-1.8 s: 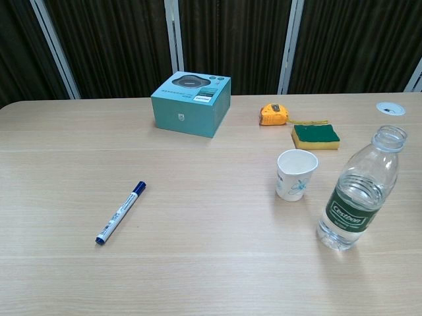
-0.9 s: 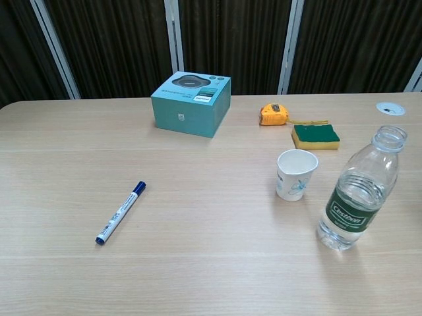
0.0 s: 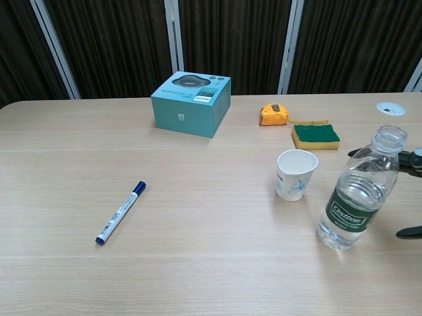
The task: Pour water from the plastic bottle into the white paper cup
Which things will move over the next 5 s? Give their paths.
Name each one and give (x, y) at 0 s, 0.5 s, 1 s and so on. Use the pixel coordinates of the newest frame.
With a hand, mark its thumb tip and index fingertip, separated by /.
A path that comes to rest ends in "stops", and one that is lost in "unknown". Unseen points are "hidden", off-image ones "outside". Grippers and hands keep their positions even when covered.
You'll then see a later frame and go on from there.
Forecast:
clear plastic water bottle with green label: (359, 191) (359, 191) (358, 192) (363, 192) (380, 134) (389, 124) (392, 122) (376, 126) (358, 127) (353, 124) (353, 121)
right robot hand: (396, 234)/(348, 155) (363, 236)/(324, 158) (348, 230)/(315, 174) (344, 219)/(332, 184) (357, 165)/(346, 135) (372, 151)/(367, 114) (380, 147)/(376, 101) (369, 149)/(355, 106) (355, 149)/(337, 108) (354, 144)/(334, 105) (358, 140)/(335, 102)

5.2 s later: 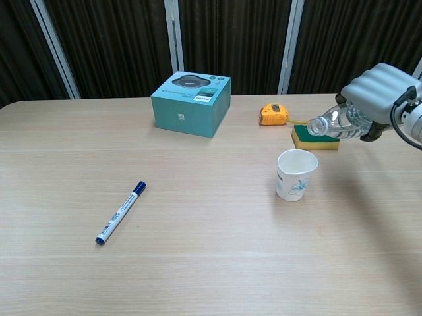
clear plastic water bottle with green label: (353, 120) (356, 118) (358, 117) (359, 115) (364, 109) (377, 112) (392, 136) (369, 188) (352, 204) (353, 206) (356, 204)
right robot hand: (360, 138)/(336, 101) (365, 134)/(340, 98) (368, 132)/(342, 97) (364, 133)/(343, 95) (356, 134)/(346, 94) (358, 142)/(355, 106) (371, 169)/(359, 139) (352, 226)/(331, 187) (338, 241)/(313, 197) (342, 244)/(307, 191) (350, 246)/(306, 171)

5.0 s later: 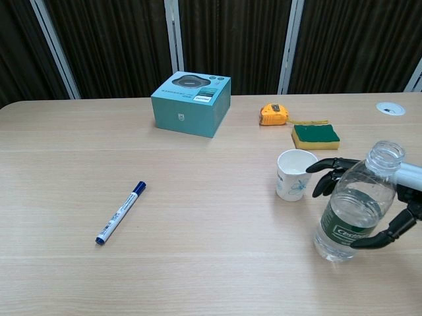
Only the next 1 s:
right robot hand: (350, 246)/(306, 171) (379, 242)/(330, 157) (421, 238)/(369, 151)

